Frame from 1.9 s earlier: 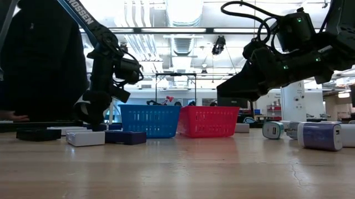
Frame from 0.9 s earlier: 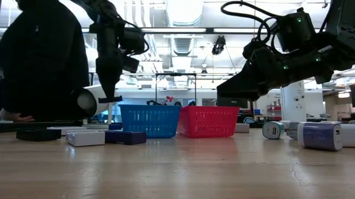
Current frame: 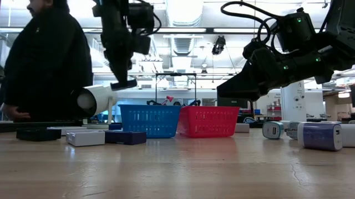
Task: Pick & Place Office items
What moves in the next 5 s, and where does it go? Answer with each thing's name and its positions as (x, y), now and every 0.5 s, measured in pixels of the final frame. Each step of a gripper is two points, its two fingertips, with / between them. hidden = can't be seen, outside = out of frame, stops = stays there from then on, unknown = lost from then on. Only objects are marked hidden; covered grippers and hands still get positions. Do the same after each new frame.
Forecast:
flat dark blue box: (124, 85) (130, 97) (137, 109) (141, 118) (141, 124) (142, 127) (142, 130) stops
robot's left gripper: (125, 88)/(124, 85) (137, 90)/(135, 86) (143, 105)/(142, 101) (145, 122)/(144, 120) (145, 123)/(143, 119) (146, 89)/(144, 86) (129, 72)/(129, 67) (123, 80)/(123, 70) (112, 101)/(111, 90) (103, 113)/(101, 105) (106, 109)/(104, 100)
robot's right gripper: (217, 90)/(218, 95) (218, 91)/(218, 96) (218, 91)/(218, 97) (218, 92)/(218, 97) (218, 92)/(218, 97) (218, 92)/(218, 97) (220, 96)/(220, 101) (215, 91)/(215, 96) (225, 95)/(225, 99) (257, 84)/(258, 87) (251, 95)/(254, 95)

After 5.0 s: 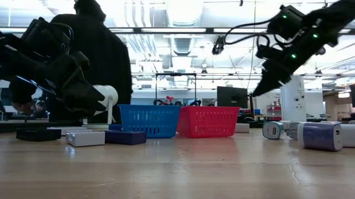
white wall charger: (241, 128) (241, 128) (241, 128) (241, 128) (241, 128) (241, 128) (241, 128) (241, 128) (238, 127) (228, 95) (218, 77)
robot's left gripper: (106, 109)/(104, 100) (105, 110)/(102, 100) (104, 112)/(100, 102) (103, 114)/(99, 104) (103, 114)/(99, 104) (103, 114)/(99, 104) (102, 115)/(99, 106) stops
robot's right gripper: (251, 95)/(254, 95) (239, 104)/(241, 104) (238, 114)/(240, 112) (238, 105)/(240, 110) (241, 112)/(242, 116) (240, 126)/(240, 129) (239, 125)/(240, 127) (243, 134)/(243, 135) (239, 130)/(238, 131) (229, 95)/(229, 97) (221, 75)/(218, 80)

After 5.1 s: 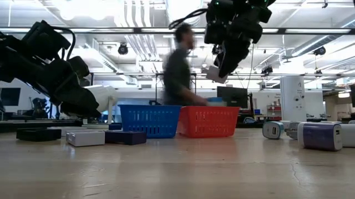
robot's left gripper: (101, 116)/(97, 107) (101, 116)/(97, 107) (100, 117)/(97, 107) (100, 117)/(97, 107) (118, 90)/(114, 79) (118, 47)/(116, 36) (101, 76)/(100, 65) (100, 75)/(96, 64) (90, 77)/(90, 67) (69, 88)/(71, 79) (73, 93)/(77, 84)
robot's right gripper: (219, 76)/(216, 81) (209, 98)/(206, 102) (204, 92)/(201, 100) (205, 92)/(201, 102) (206, 69)/(206, 71) (224, 45)/(227, 51) (244, 61)/(244, 72) (256, 77)/(253, 88) (256, 81)/(254, 91) stops

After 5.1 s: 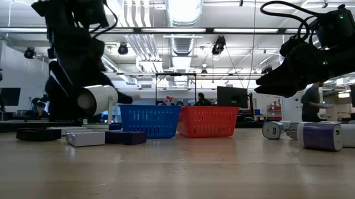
flat white box: (67, 131) (67, 131) (67, 131) (67, 131) (68, 131) (68, 131) (85, 121) (103, 110) (119, 59) (118, 53) (111, 57)
robot's left gripper: (72, 96)/(76, 87) (73, 112)/(77, 105) (69, 122)/(73, 116) (64, 133)/(69, 128) (60, 136)/(63, 133) (61, 136)/(63, 133) (63, 135)/(65, 133) (98, 118)/(99, 116) (120, 64)/(122, 60) (119, 56)/(120, 50) (113, 63)/(111, 56)

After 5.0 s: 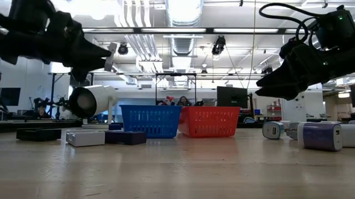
flat white box: (110, 57) (114, 65) (135, 75) (144, 78) (140, 103) (146, 98) hidden hidden hidden hidden hidden
robot's left gripper: (112, 63)/(111, 56) (115, 71)/(115, 64) (136, 81)/(136, 75) (143, 83)/(143, 78) (138, 107)/(139, 104) (144, 103)/(145, 99) (141, 107)/(142, 100) (127, 69)/(126, 58) (105, 88)/(102, 76) (102, 96)/(99, 85) (100, 99)/(96, 89)
robot's right gripper: (256, 85)/(255, 94) (256, 85)/(255, 94) (256, 85)/(255, 94) (257, 88)/(256, 97) (257, 88)/(256, 97) (258, 88)/(256, 97) (259, 87)/(256, 97) (262, 88)/(258, 100) (271, 97)/(264, 109) (273, 93)/(268, 100) (284, 27)/(274, 48)

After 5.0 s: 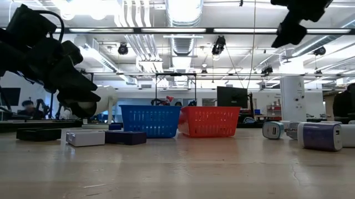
robot's left gripper: (100, 99)/(96, 89) (100, 100)/(95, 89) (98, 100)/(93, 90) (97, 102)/(91, 92) (96, 103)/(90, 92) (96, 103)/(89, 93) stops
robot's right gripper: (284, 27)/(274, 48) (294, 39)/(282, 59) (295, 73)/(284, 83) (286, 90)/(276, 96) (289, 116)/(279, 116) (278, 122)/(270, 121) (277, 122)/(270, 122) (285, 131)/(278, 129) (279, 130)/(273, 129) (273, 135)/(267, 133) (271, 138)/(265, 136)

